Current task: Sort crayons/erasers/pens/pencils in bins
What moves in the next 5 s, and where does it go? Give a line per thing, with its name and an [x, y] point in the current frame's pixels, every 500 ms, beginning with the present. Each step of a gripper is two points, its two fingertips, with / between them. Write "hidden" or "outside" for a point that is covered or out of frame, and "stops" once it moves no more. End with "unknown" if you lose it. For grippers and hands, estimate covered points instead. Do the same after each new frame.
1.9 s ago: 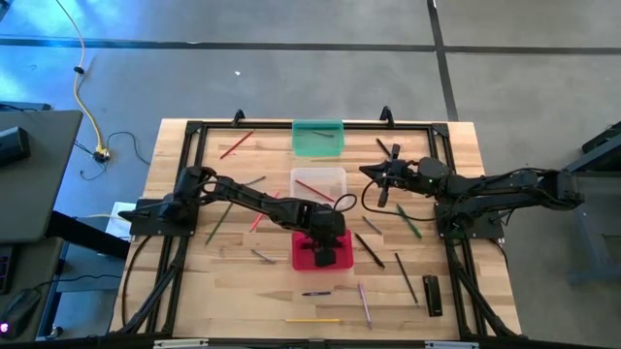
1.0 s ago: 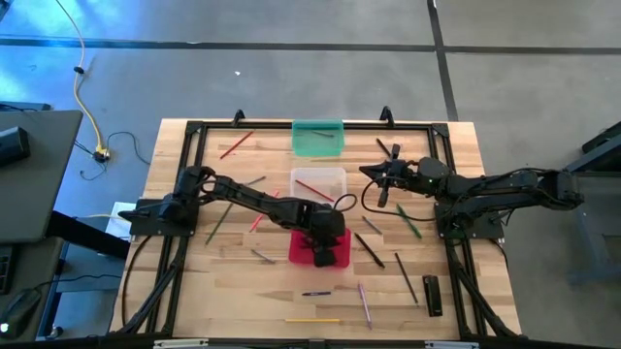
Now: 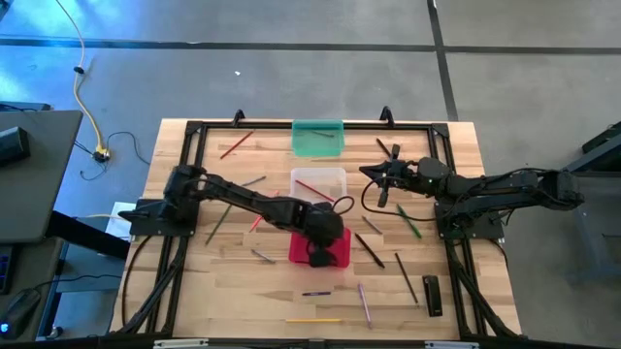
gray crayon: [372, 225] [372, 225] [372, 225] [372, 225] [372, 225] hidden hidden hidden hidden [355, 144] hidden
robot's left gripper: [335, 241]/[335, 242] [306, 243]/[306, 243] [287, 233]/[287, 233] [276, 204]/[276, 204] [273, 180]/[273, 180] stops
robot's right gripper: [359, 168]/[359, 168] [358, 172]/[358, 172] [357, 189]/[357, 189] [376, 201]/[376, 201] [376, 215]/[382, 210] [371, 225]/[378, 219] [370, 229]/[374, 225] [372, 227]/[373, 226] [371, 206]/[371, 205] [353, 144]/[354, 144] [332, 118]/[333, 117]

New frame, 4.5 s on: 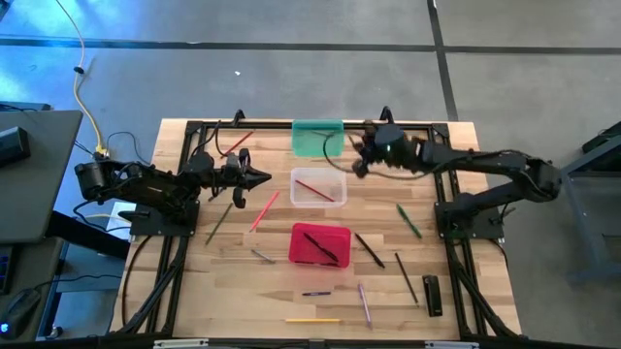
gray crayon: [355, 144] hidden hidden hidden hidden hidden hidden [324, 135] stops
robot's left gripper: [271, 177]/[271, 177] [271, 177]/[271, 177] [271, 177]/[271, 177] [272, 178]/[272, 178] [272, 181]/[272, 181] [276, 198]/[276, 198] [281, 212]/[281, 212] [295, 222]/[295, 222] [296, 236]/[296, 236] [282, 231]/[282, 231] [285, 251]/[285, 251]
robot's right gripper: [353, 144]/[354, 144] [332, 118]/[333, 117] [323, 129]/[323, 128] [325, 137]/[325, 136] [324, 139]/[325, 135] [316, 127]/[316, 126] [310, 140]/[310, 140] [323, 165]/[323, 165] [322, 178]/[322, 178] [329, 187]/[329, 187] [359, 231]/[359, 231]

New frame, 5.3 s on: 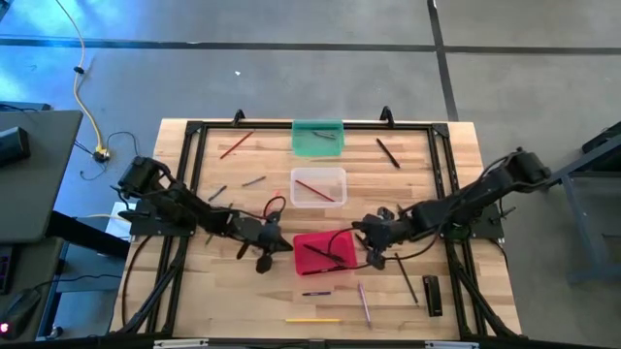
green pen: [408, 221] [408, 221] [408, 221] [408, 221] hidden [398, 223] [371, 229] [345, 234] [328, 239] [324, 243] [323, 244]
robot's left gripper: [293, 250]/[293, 250] [293, 237]/[293, 237] [281, 220]/[281, 220] [280, 207]/[280, 207] [280, 197]/[280, 197] [279, 194]/[279, 194] [276, 189]/[276, 189] stops
robot's right gripper: [362, 244]/[362, 244] [360, 248]/[360, 248] [376, 249]/[376, 249] [383, 246]/[390, 239] [400, 220]/[409, 214] [405, 222]/[412, 217] [397, 218]/[397, 217] [351, 220]/[351, 220] [324, 248]/[324, 247] [324, 246]/[324, 246] [323, 245]/[324, 240]

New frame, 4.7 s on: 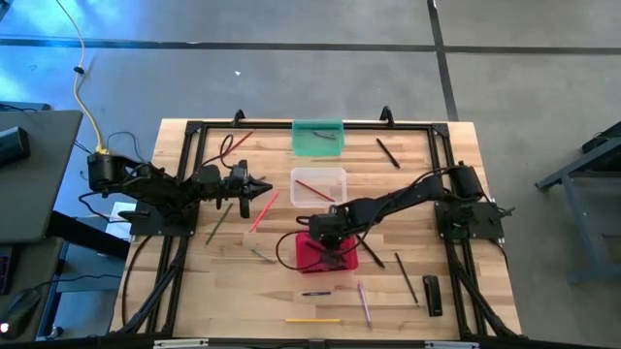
robot's left gripper: [272, 187]/[272, 187] [273, 189]/[273, 189] [276, 193]/[276, 193] [283, 195]/[283, 195] [263, 154]/[263, 154] [253, 152]/[253, 152] [264, 172]/[265, 176] [258, 176]/[260, 182] [257, 180]/[257, 183] [263, 174]/[263, 175] [291, 136]/[291, 136]
robot's right gripper: [323, 243]/[323, 242] [322, 244]/[323, 240] [327, 229]/[327, 229] [351, 198]/[351, 198] [358, 196]/[358, 196] [358, 192]/[358, 192] [356, 190]/[356, 190] [356, 198]/[356, 198] [356, 202]/[356, 202] stops

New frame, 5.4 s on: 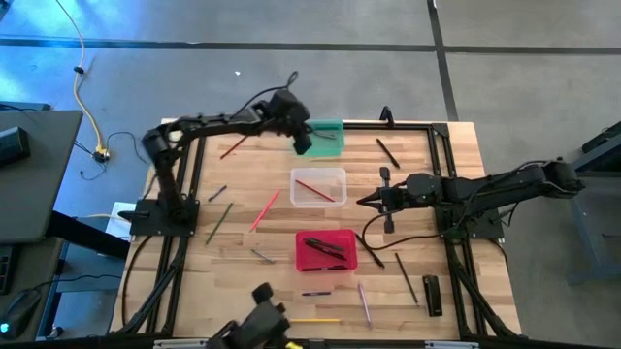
robot's left gripper: [312, 129]/[312, 129] [321, 131]/[321, 131] [316, 132]/[316, 132] [316, 133]/[317, 135] [313, 123]/[314, 125] [284, 133]/[284, 133] [244, 150]/[244, 150] [241, 145]/[241, 145] [239, 139]/[242, 142] [239, 146]/[242, 148] [243, 147]/[243, 147]

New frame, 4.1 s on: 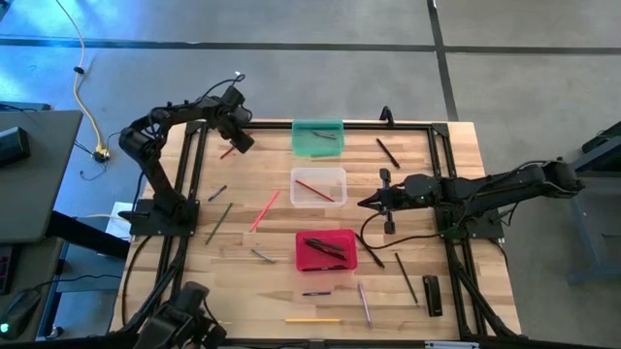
red pencil: [237, 144] [237, 146] [238, 147] [241, 157] [246, 174] [249, 181] [247, 181] [246, 181] [246, 180] [249, 174] [268, 169]
robot's left gripper: [237, 140]/[241, 143] [240, 146]/[242, 148] [244, 146]/[244, 146] [247, 148]/[247, 148] [251, 165]/[251, 165] [256, 179]/[256, 179] [247, 177]/[249, 182] [241, 178]/[243, 183] [242, 183]/[242, 183] [247, 174]/[247, 174] [261, 171]/[261, 171]

